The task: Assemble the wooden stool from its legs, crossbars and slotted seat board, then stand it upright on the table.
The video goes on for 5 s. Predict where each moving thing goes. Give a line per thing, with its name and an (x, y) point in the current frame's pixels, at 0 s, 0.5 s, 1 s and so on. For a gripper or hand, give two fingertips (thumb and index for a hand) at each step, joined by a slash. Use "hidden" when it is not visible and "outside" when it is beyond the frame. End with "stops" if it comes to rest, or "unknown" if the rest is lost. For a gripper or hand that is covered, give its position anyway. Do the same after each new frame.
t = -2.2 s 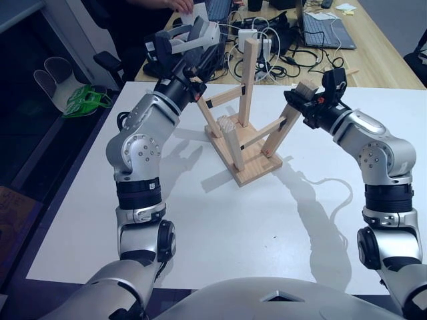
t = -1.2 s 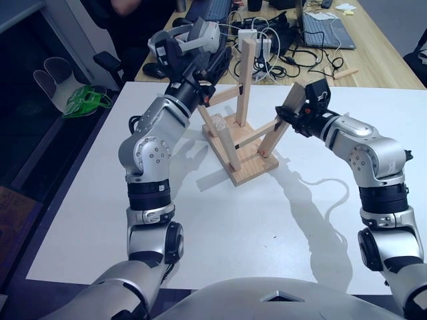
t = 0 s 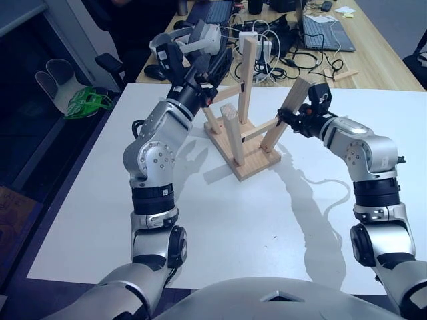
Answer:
wooden stool: (246, 118) (246, 118) (246, 117) (246, 117) (246, 116) (246, 116) (266, 125) (279, 129) stops
left gripper: (225, 48)/(232, 50) (209, 36)/(215, 38) (192, 23)/(198, 25) (182, 16)/(188, 18) outside outside outside (151, 50)/(155, 51) (206, 159)/(209, 160) (227, 175)/(229, 176) (228, 175)/(230, 177)
right gripper: (278, 111)/(284, 109) (265, 113)/(271, 110) (253, 115)/(257, 112) (224, 111)/(226, 109) (167, 99)/(169, 96) (173, 119)/(175, 117) (257, 123)/(259, 120) (303, 67)/(307, 65) (391, 106)/(394, 104) (324, 175)/(325, 173) (316, 174)/(317, 172)
hand on the left: outside outside outside (158, 3)/(164, 2) (143, 4)/(149, 5) (145, 3)/(151, 7) (148, 3)/(155, 7) (148, 6)/(155, 10) (152, 6)/(159, 10) (158, 1)/(164, 3) outside

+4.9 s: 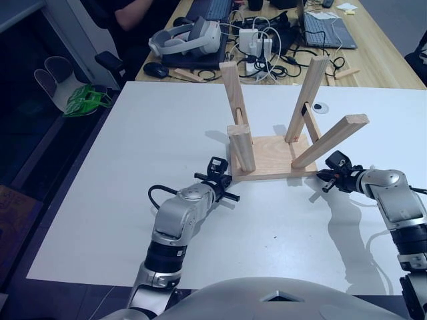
wooden stool: (280, 129) (278, 128) (281, 128) (281, 128) (281, 128) (280, 128) (278, 128) (278, 127) (277, 124) (276, 120) (276, 115)
left gripper: (228, 175)/(231, 177) (227, 175)/(230, 176) (230, 172)/(233, 174) (233, 166)/(235, 168) (236, 167)/(239, 168) (230, 170)/(233, 172) (228, 175)/(230, 176) (228, 176)/(230, 178) (226, 171)/(229, 172) (225, 162)/(226, 164) (223, 154)/(224, 156)
right gripper: (316, 175)/(317, 173) (317, 169)/(318, 167) (324, 161)/(325, 159) (325, 159)/(326, 157) (321, 168)/(321, 166) (318, 169)/(319, 167) (316, 168)/(316, 166) (314, 168)/(315, 166) (315, 166)/(315, 164) (315, 164)/(316, 162) (315, 161)/(316, 159)

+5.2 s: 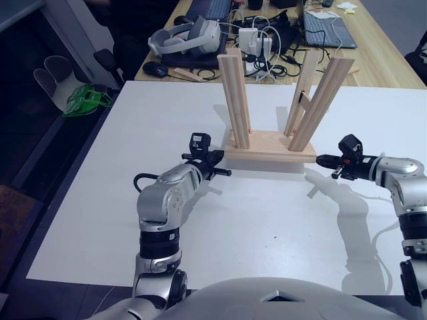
wooden stool: (276, 114) (273, 106) (271, 102) (270, 102) (268, 104) (264, 110) (248, 121) (235, 131) (235, 131) (236, 131) (240, 136)
left gripper: (222, 151)/(223, 153) (220, 143)/(222, 145) (219, 136)/(220, 138) (217, 131)/(219, 133) (216, 128)/(217, 130) (219, 129)/(220, 131) (236, 142)/(238, 144) (240, 144)/(242, 146) (190, 107)/(193, 108) (152, 82)/(155, 83) (163, 103)/(166, 103)
right gripper: (316, 160)/(316, 158) (316, 154)/(317, 152) (317, 148)/(318, 146) (317, 144)/(318, 142) (317, 142)/(318, 140) (314, 144)/(314, 142) (295, 160)/(295, 158) (280, 173)/(280, 170) (280, 171)/(280, 169) (279, 170)/(280, 167) (287, 158)/(287, 155)
hand on the left: outside (110, 51)/(112, 58) (143, 20)/(148, 22) (181, 22)/(190, 19) stops

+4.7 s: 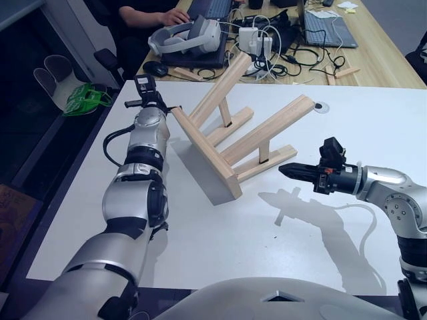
wooden stool: (236, 131) (243, 140) (254, 145) (267, 148) (280, 151) stops
left gripper: (155, 93)/(158, 93) (169, 109)/(172, 110) (171, 114)/(174, 115) (166, 111)/(169, 111) (160, 107)/(163, 108) (175, 164)/(178, 165) (201, 175)/(203, 176) (211, 179)/(213, 180) (218, 179)/(220, 181) (220, 176)/(222, 177) (222, 175)/(224, 177)
right gripper: (278, 169)/(279, 167) (292, 150)/(293, 147) (310, 136)/(311, 133) (331, 125)/(333, 122) (352, 114)/(354, 111) (357, 165)/(359, 163) (340, 189)/(341, 187) (333, 196)/(334, 193) (328, 196)/(329, 193) (323, 199)/(324, 197) (322, 198)/(323, 196)

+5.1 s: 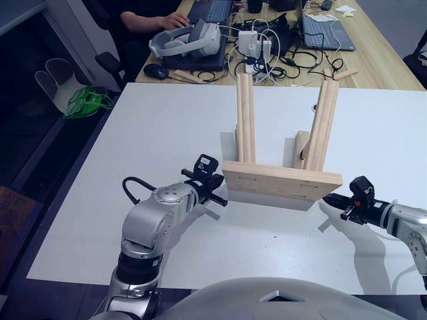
wooden stool: (282, 151) (282, 151) (282, 151) (282, 151) (282, 152) (281, 150) (276, 139) (276, 130) (273, 120) (273, 112) (272, 103)
left gripper: (222, 175)/(224, 177) (218, 181)/(220, 182) (222, 183)/(223, 184) (225, 185)/(227, 187) (225, 186)/(227, 188) (224, 185)/(226, 187) (221, 177)/(222, 179) (219, 168)/(220, 170) (216, 158)/(217, 160) (212, 143)/(214, 145) (209, 129)/(210, 131)
right gripper: (322, 198)/(323, 196) (320, 199)/(321, 197) (320, 199)/(321, 197) (320, 199)/(321, 197) (320, 199)/(321, 197) (320, 197)/(322, 195) (320, 188)/(322, 186) (321, 178)/(322, 176) (322, 165)/(323, 162) (322, 153)/(324, 150) (326, 140)/(327, 137)

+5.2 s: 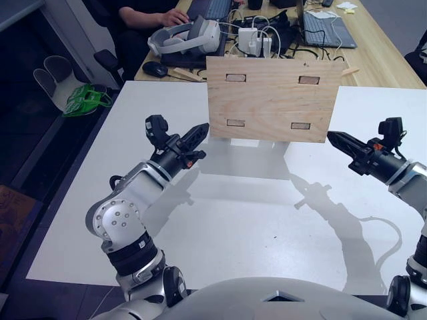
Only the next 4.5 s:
wooden stool: (272, 100) (249, 104) (229, 110) (220, 117) (219, 117) (214, 117) (184, 130) (197, 141) (241, 142) (254, 139)
left gripper: (207, 123)/(209, 125) (229, 110)/(230, 112) (246, 98)/(247, 100) (235, 91)/(237, 93) (197, 93)/(200, 94) (187, 115)/(190, 116) (193, 145)/(196, 147) (223, 168)/(225, 170) (261, 160)/(263, 162) (254, 127)/(257, 129)
right gripper: (327, 135)/(328, 132) (313, 122)/(315, 119) (302, 111)/(304, 108) (301, 111)/(303, 108) (298, 117)/(299, 114) (298, 118)/(299, 115) (298, 117)/(299, 114) (299, 110)/(301, 107) (307, 59)/(310, 55) (292, 20)/(296, 15)

